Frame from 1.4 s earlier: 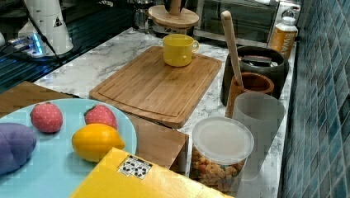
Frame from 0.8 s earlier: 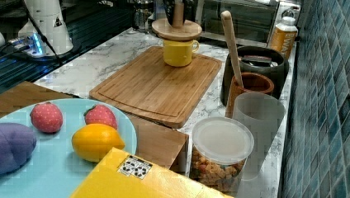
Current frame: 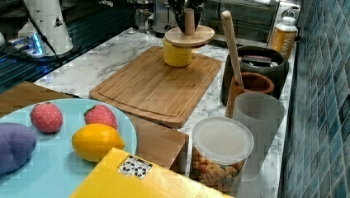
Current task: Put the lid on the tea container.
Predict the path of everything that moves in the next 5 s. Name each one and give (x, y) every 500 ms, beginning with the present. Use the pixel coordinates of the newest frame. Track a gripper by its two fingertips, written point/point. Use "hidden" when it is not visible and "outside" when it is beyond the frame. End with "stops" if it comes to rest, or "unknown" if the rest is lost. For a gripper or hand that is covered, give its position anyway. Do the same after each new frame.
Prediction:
round wooden lid with handle: (189, 33) (209, 22) (228, 10) (246, 13) (264, 26) (269, 34) (264, 40) (261, 46) (260, 48) (259, 51) (259, 51)
black robot gripper: (183, 32)/(195, 29) (202, 19)/(214, 17) (221, 7)/(234, 5) (239, 9)/(252, 7) (256, 22)/(270, 18) (261, 31)/(275, 25) (256, 38)/(271, 31) (253, 42)/(269, 35) (251, 37)/(272, 31) (249, 32)/(276, 26) (249, 29)/(276, 24)

